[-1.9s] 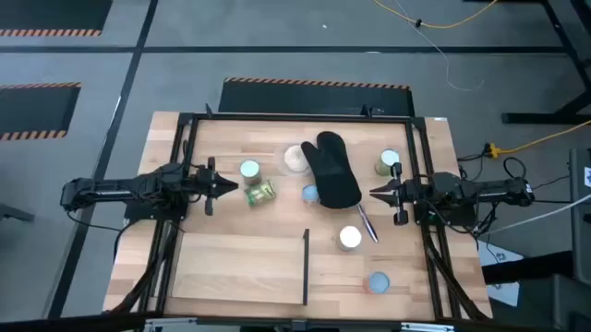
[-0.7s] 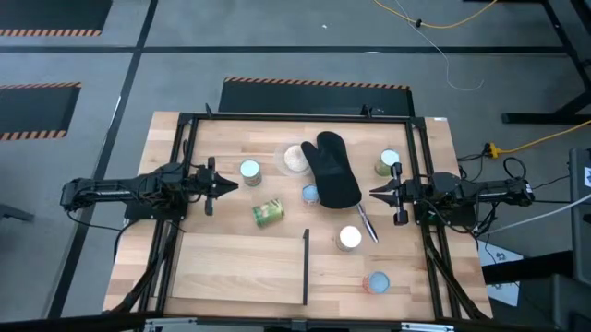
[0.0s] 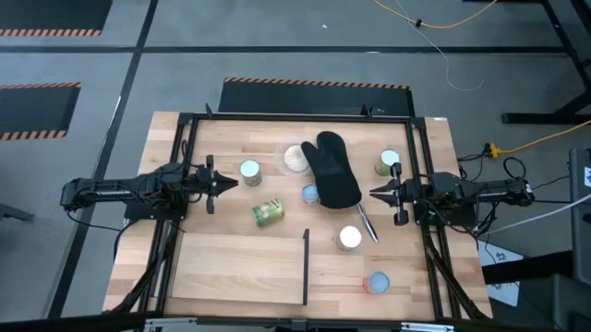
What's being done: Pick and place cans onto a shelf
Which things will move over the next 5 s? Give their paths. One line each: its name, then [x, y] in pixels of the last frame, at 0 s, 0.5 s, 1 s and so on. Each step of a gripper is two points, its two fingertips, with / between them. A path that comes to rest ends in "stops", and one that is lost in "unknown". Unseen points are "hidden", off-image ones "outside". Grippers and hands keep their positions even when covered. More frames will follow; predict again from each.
green label can: [268, 213] [265, 206] [263, 201] [261, 196] [261, 196] [264, 204] [267, 211] [266, 208] [263, 202] stops
robot's right gripper: [370, 194]/[370, 191] [373, 192]/[372, 186] [378, 188]/[376, 174] [387, 157]/[391, 147] [384, 149]/[394, 140] [381, 154]/[393, 147] [379, 160]/[391, 153] [377, 164]/[389, 157] [377, 167]/[387, 161] [382, 164]/[384, 163] [380, 162]/[380, 162]

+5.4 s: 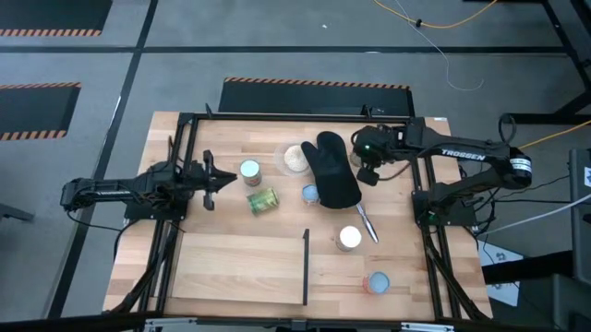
green and yellow can: [362, 157] [339, 162] [333, 167] [327, 177] [319, 189] [317, 192] [316, 194] [317, 195] [319, 192] [319, 189] [317, 187]
green label can: [262, 200] [265, 208] [267, 211] [266, 207] [263, 202] [261, 197] [260, 195] [263, 201] stops
robot's left gripper: [237, 176]/[237, 177] [228, 175]/[228, 177] [241, 166]/[240, 176] [285, 166]/[285, 176] [317, 178]/[315, 187] [320, 179]/[318, 187] [316, 183]/[313, 191] [315, 185]/[313, 190] [314, 187]/[314, 188] stops
robot's right gripper: [363, 157]/[363, 157] [344, 167]/[344, 167] [341, 170]/[341, 170] [334, 182]/[334, 182] [331, 189]/[331, 189] [327, 189]/[327, 189] [324, 188]/[324, 188] [323, 187]/[323, 187] [322, 186]/[322, 186] stops

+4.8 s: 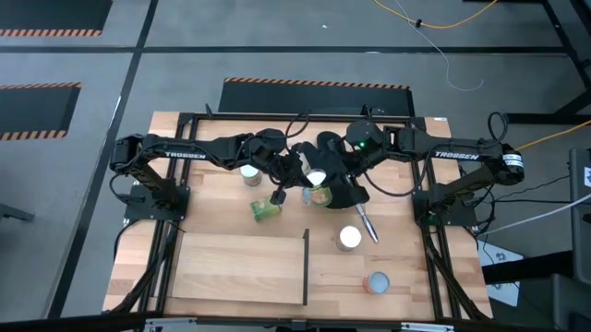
green and yellow can: [319, 188] [310, 187] [275, 195] [224, 219] [211, 230] [199, 239] [199, 240] [199, 241] [207, 236] [227, 225] [231, 218]
green label can: [265, 208] [263, 201] [260, 196] [260, 195] [262, 199] [264, 203] [265, 204] [265, 205] [263, 201] [262, 197] [263, 195]
robot's left gripper: [313, 186]/[313, 186] [310, 185]/[310, 185] [268, 200]/[268, 200] [221, 227]/[221, 227] [205, 239]/[205, 239] [200, 246]/[200, 246] [199, 247]/[199, 249] [197, 248]/[197, 250] [199, 246]/[199, 246] [206, 241]/[206, 241] [220, 227]/[220, 230]
robot's right gripper: [323, 187]/[321, 185] [330, 187]/[327, 180] [359, 185]/[355, 177] stops

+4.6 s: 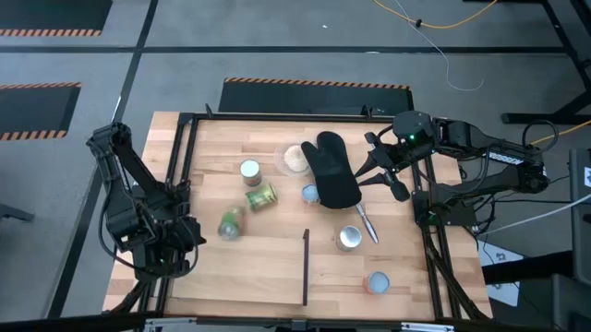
green and yellow can: [231, 222] [231, 217] [231, 212] [229, 211] [218, 207] [208, 203] [199, 200] [197, 199] [198, 201] [197, 205] [194, 212]
green label can: [261, 196] [263, 195] [266, 195] [270, 204] [271, 207] [272, 208] [268, 200] [266, 194] [265, 193] [267, 197] [270, 204]
robot's left gripper: [207, 243]/[207, 243] [223, 221]/[224, 226] [231, 198]/[233, 206] [233, 183]/[234, 191] [238, 183]/[239, 190] [228, 185]/[228, 191] [207, 190]/[208, 196] [207, 188]/[208, 193] [205, 183]/[207, 188] [201, 193]/[204, 197] [197, 198]/[199, 201]

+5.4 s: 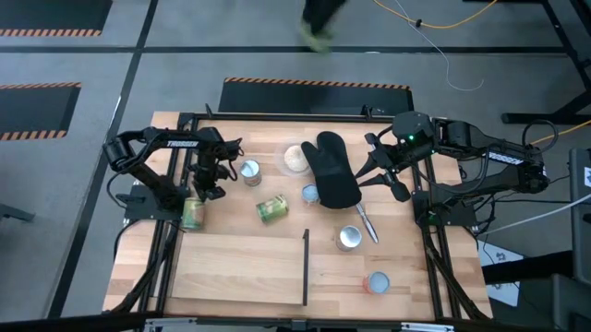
green and yellow can: [193, 214] [202, 199] [210, 193] [212, 204] [206, 223] [201, 238] stops
green label can: [272, 209] [271, 207] [269, 201] [266, 194] [265, 193] [267, 197] [269, 202] [272, 208] stops
robot's left gripper: [201, 201]/[201, 201] [214, 191]/[214, 191] [227, 183]/[227, 183] [220, 195]/[220, 195] [217, 226]/[217, 226] [211, 244]/[211, 244] [203, 251]/[203, 251] stops

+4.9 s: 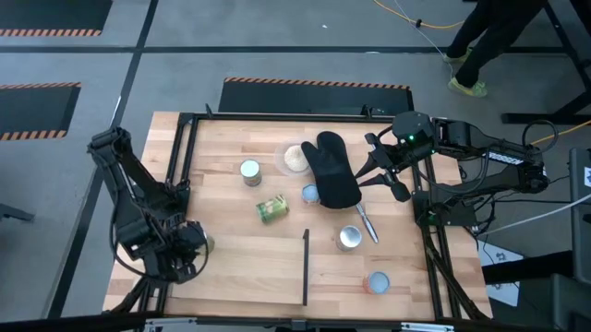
teal label can: [251, 172] [251, 172] [251, 172] [251, 172] hidden hidden hidden hidden hidden [246, 226] [240, 240]
robot's left gripper: [199, 250]/[200, 255] [221, 229]/[222, 234] [242, 196]/[242, 201] [254, 176]/[254, 181] [256, 175]/[257, 180] [256, 176]/[257, 180] [256, 176]/[256, 179] [256, 178]/[256, 178] [254, 188]/[254, 188] [242, 223]/[242, 223] [236, 238]/[236, 238]

